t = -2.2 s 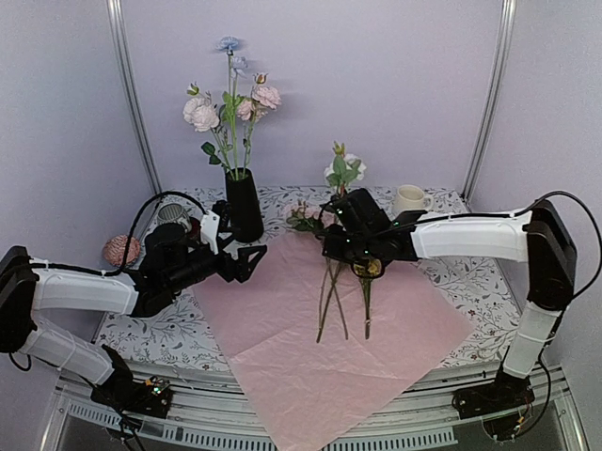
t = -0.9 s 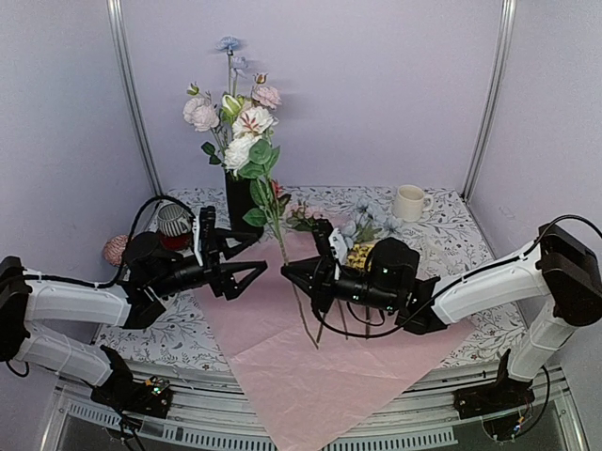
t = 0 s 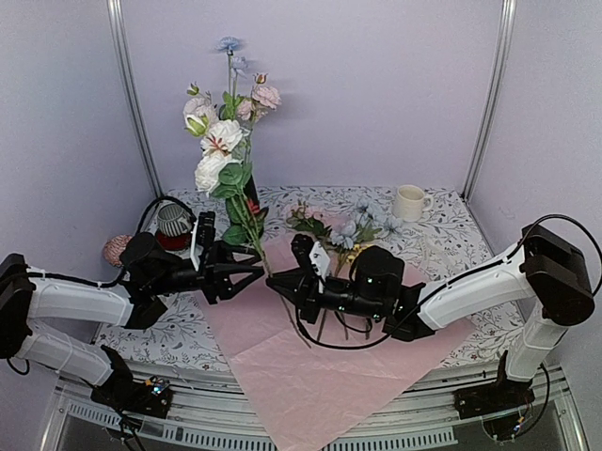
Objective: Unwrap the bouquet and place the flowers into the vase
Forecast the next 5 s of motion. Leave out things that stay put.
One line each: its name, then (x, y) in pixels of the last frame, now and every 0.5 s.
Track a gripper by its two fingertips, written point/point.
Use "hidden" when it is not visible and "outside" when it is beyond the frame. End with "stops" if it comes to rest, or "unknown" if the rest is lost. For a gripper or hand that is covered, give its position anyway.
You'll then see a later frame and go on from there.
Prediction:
white rose stem: (231, 182) (227, 188) (227, 184) (225, 175) (216, 142) (197, 87) (181, 58) (190, 56) (210, 76) (223, 96) (234, 115)
robot's left gripper: (264, 255)/(264, 270) (265, 261)/(265, 263) (262, 253)/(262, 254) (257, 246)/(258, 247) (242, 202)/(243, 203) (216, 148)/(217, 148) (200, 105)/(201, 105) (208, 107)/(210, 108) (215, 127)/(224, 127) (210, 154)/(235, 152) (204, 185)/(232, 182)
robot's right gripper: (267, 282)/(268, 281) (262, 289)/(270, 275) (277, 284)/(292, 265) (319, 249)/(352, 223) (332, 275)/(361, 247) (331, 277)/(360, 250) (330, 278)/(360, 250) (330, 278)/(359, 250) (330, 277)/(359, 250) (329, 278)/(358, 250) (328, 273)/(358, 247)

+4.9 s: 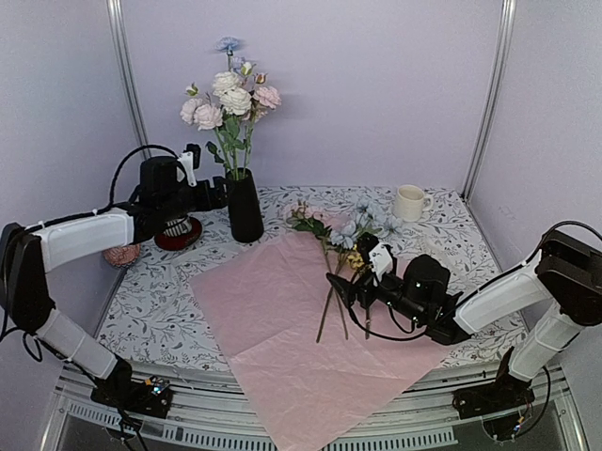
light blue flower stem: (359, 235) (359, 235) (359, 235) (359, 235) (359, 235) (359, 235) (359, 235) (354, 235) (356, 221) (327, 206) (281, 193)
robot's left gripper: (205, 188)/(233, 186) (233, 232)/(264, 241) (228, 247)/(255, 260) (233, 244)/(257, 258) (234, 245)/(258, 259) (234, 244)/(258, 258) (234, 243)/(258, 258) (234, 243)/(258, 257) (235, 243)/(259, 257) (240, 244)/(262, 260) (260, 252)/(271, 274)
robot's right gripper: (328, 275)/(357, 248) (326, 234)/(357, 225) (334, 250)/(362, 247) (325, 278)/(354, 279) (323, 280)/(342, 282) (334, 276)/(347, 278) (335, 266)/(347, 269) (336, 270)/(346, 272) (343, 270)/(345, 270) (339, 245)/(341, 246) (302, 239)/(303, 238)

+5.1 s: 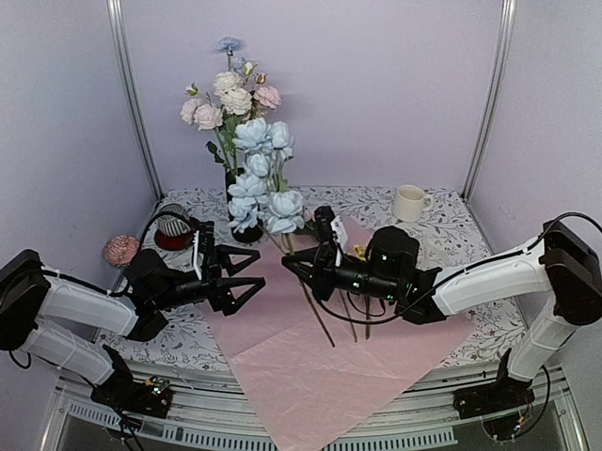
light blue flower stem: (267, 190) (253, 195) (239, 199) (230, 199) (225, 192) (220, 185) (215, 165) (210, 122) (205, 79) (202, 72) (203, 98)
robot's left gripper: (259, 254)/(265, 281) (256, 256)/(257, 278) (257, 264)/(256, 277) (258, 272)/(258, 273) (256, 270)/(256, 270) (248, 260)/(248, 261) (234, 216)/(234, 216) (222, 152)/(222, 153) (219, 102)/(219, 102) (210, 107)/(211, 107) (219, 144)/(220, 144)
robot's right gripper: (284, 259)/(285, 258) (265, 273)/(266, 271) (257, 279)/(258, 277) (254, 282)/(255, 280) (258, 297)/(268, 272) (302, 273)/(318, 235) (328, 282)/(350, 247) stops

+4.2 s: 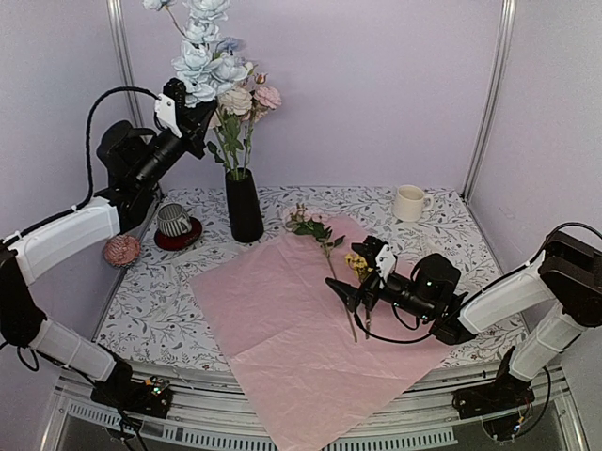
light blue flower stem: (202, 58) (203, 84) (203, 110) (203, 137) (201, 141) (200, 145) stops
pink rose stem: (314, 234) (314, 234) (314, 234) (314, 234) (314, 234) (314, 234) (314, 234) (314, 234) (314, 234) (315, 233) (320, 209)
robot's left gripper: (213, 103)/(214, 103) (213, 127)/(214, 127) (223, 154)/(224, 154) (224, 175)/(230, 176) (219, 186)/(235, 189) (206, 214)/(237, 222) (223, 234)/(255, 244) (228, 241)/(257, 254) (233, 240)/(260, 257) (237, 242)/(263, 260) (239, 243)/(265, 262)
robot's right gripper: (327, 280)/(352, 247) (327, 281)/(351, 247) (325, 281)/(349, 247) (324, 282)/(348, 248) (322, 280)/(346, 248) (328, 255)/(361, 236) (339, 246)/(373, 235) (341, 256)/(377, 254) (327, 277)/(350, 274) (335, 296)/(349, 294) (343, 299)/(345, 299)

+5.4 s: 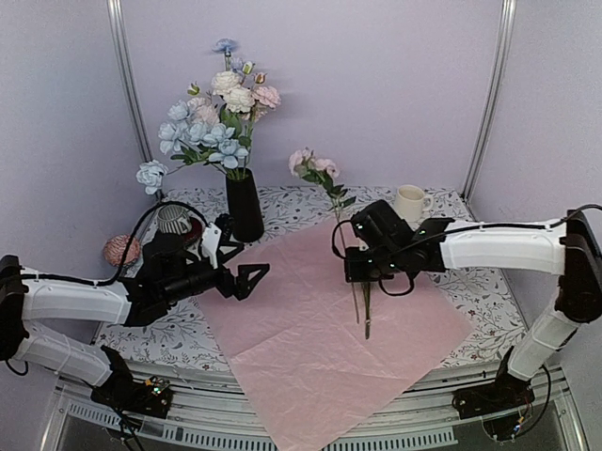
pink rose stem: (325, 190) (360, 109) (303, 130) (282, 171) (280, 198) (269, 206) (257, 214) (251, 217) (246, 220) (255, 211) (260, 206)
robot's left gripper: (245, 247)/(269, 268) (252, 248)/(275, 273) (253, 232)/(276, 257) (261, 231)/(281, 255) (268, 239)/(284, 265) (276, 245)/(284, 275) (290, 257)/(291, 284) (298, 269)/(298, 284) (296, 270)/(296, 279) (297, 276)/(297, 277) (294, 266)/(294, 267)
robot's right gripper: (348, 270)/(349, 270) (362, 230)/(363, 230) (330, 244)/(330, 243) (342, 285)/(343, 285) (333, 302)/(333, 301) (323, 310)/(323, 310) (317, 310)/(318, 309) (313, 313)/(313, 312) (310, 313)/(310, 312) (307, 322)/(312, 302) (311, 331)/(324, 291)

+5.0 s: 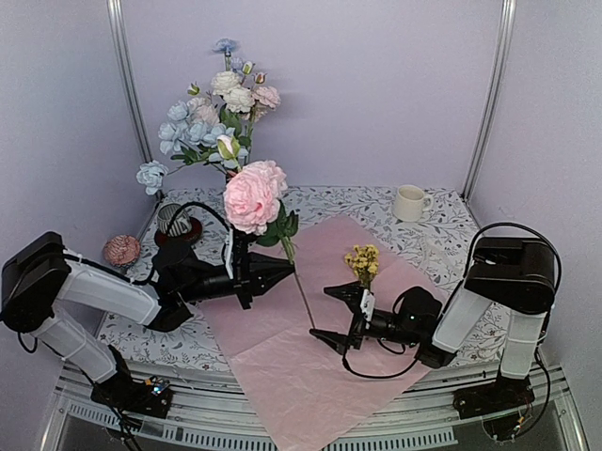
pink rose stem: (260, 206) (259, 198) (259, 190) (259, 189) (259, 188) (260, 125) (235, 51) (246, 56) (263, 71) (275, 87) (273, 103)
robot's left gripper: (294, 266)/(294, 267) (286, 253)/(287, 253) (280, 246)/(281, 246) (277, 243)/(278, 243) (276, 242)/(276, 243) (270, 185)/(270, 185) (233, 106)/(233, 107) (235, 100)/(236, 100) (246, 114)/(246, 114) (252, 134)/(253, 135) (250, 151)/(250, 151)
robot's right gripper: (311, 331)/(324, 291) (316, 317)/(334, 278) (324, 271)/(354, 246) (310, 268)/(341, 247) (305, 266)/(337, 246) (312, 260)/(346, 242) stops

